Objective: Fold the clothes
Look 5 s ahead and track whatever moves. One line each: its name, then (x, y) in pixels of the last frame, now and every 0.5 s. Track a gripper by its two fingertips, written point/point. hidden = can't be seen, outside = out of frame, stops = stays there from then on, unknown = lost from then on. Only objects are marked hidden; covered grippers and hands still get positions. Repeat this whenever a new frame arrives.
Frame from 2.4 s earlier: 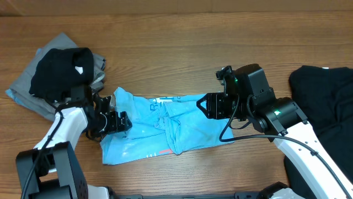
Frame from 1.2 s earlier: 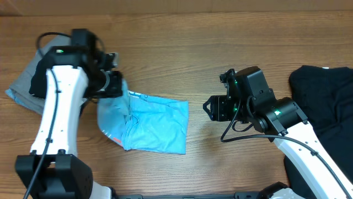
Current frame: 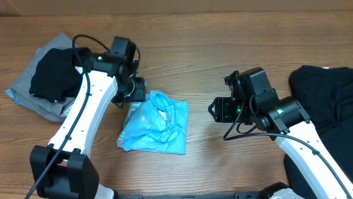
light blue printed T-shirt: (156, 125) (156, 125) (156, 125) (156, 124) (156, 124) (156, 124) (162, 125) (166, 127) stops
robot's left gripper: (128, 98)/(143, 97) (146, 118)/(146, 118) (161, 140)/(161, 140) (106, 98)/(123, 97) (106, 97)/(123, 95) (106, 97)/(123, 95) (105, 97)/(123, 96) (106, 102)/(124, 101) (108, 101)/(126, 100) stops
robot's right gripper: (210, 110)/(223, 110) (211, 113)/(224, 113) (207, 107)/(223, 107) (158, 118)/(172, 116) (147, 122)/(163, 121) (147, 112)/(155, 113) (185, 129)/(190, 129) (179, 123)/(188, 121) (168, 107)/(179, 103) (188, 132)/(188, 132) (197, 136)/(205, 134)

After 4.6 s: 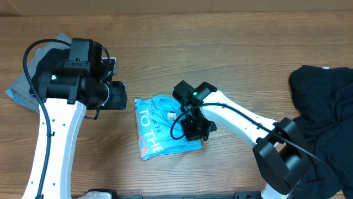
light blue printed T-shirt: (167, 127) (168, 128) (168, 128) (173, 126) (177, 124) (177, 124) (184, 129) (184, 129) (177, 106) (151, 68) (92, 50)
robot's left gripper: (108, 100)/(126, 99) (108, 99)/(127, 97) (107, 98)/(128, 97) (107, 98)/(128, 97) (107, 96)/(128, 95) (107, 102)/(130, 101) (134, 125)/(151, 123) (148, 132)/(164, 129) (170, 131)/(171, 131) (144, 52)/(145, 51) (68, 38)/(69, 38)
robot's right gripper: (195, 140)/(196, 139) (191, 126)/(200, 124) (161, 110)/(172, 107) (178, 117)/(178, 117) (201, 97)/(208, 97) (193, 135)/(203, 135) (210, 142)/(218, 142) (201, 119)/(210, 120) (199, 115)/(210, 115) (200, 117)/(210, 116) (201, 118)/(212, 118)

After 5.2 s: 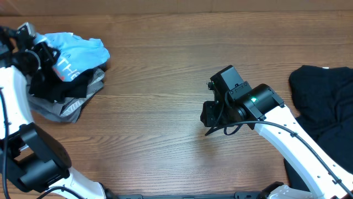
light blue printed T-shirt: (72, 55) (54, 69) (58, 69) (60, 69) (58, 70) (56, 71) stops
robot's left gripper: (54, 56)/(55, 56) (24, 88)/(33, 75) (32, 68)/(32, 68) (69, 96)/(72, 94) (65, 88)/(102, 91) (64, 117)/(105, 122) (64, 117)/(106, 122) (65, 117)/(106, 122) (65, 117)/(106, 122) (65, 117)/(106, 122) (78, 112)/(118, 125)
robot's right gripper: (202, 119)/(212, 119) (202, 120)/(213, 120) (203, 121)/(213, 121) (203, 121)/(213, 121) (221, 87)/(253, 84) (240, 106)/(271, 100) (257, 87)/(293, 83) (261, 114)/(292, 112) (248, 118)/(275, 114) stops

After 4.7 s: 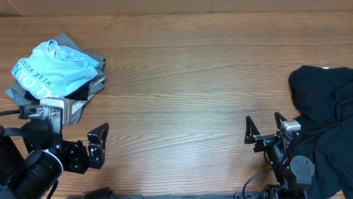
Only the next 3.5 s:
robot's left gripper: (65, 117)/(106, 122) (79, 92)/(121, 111) (100, 112)/(134, 128) (114, 118)/(142, 130) stops

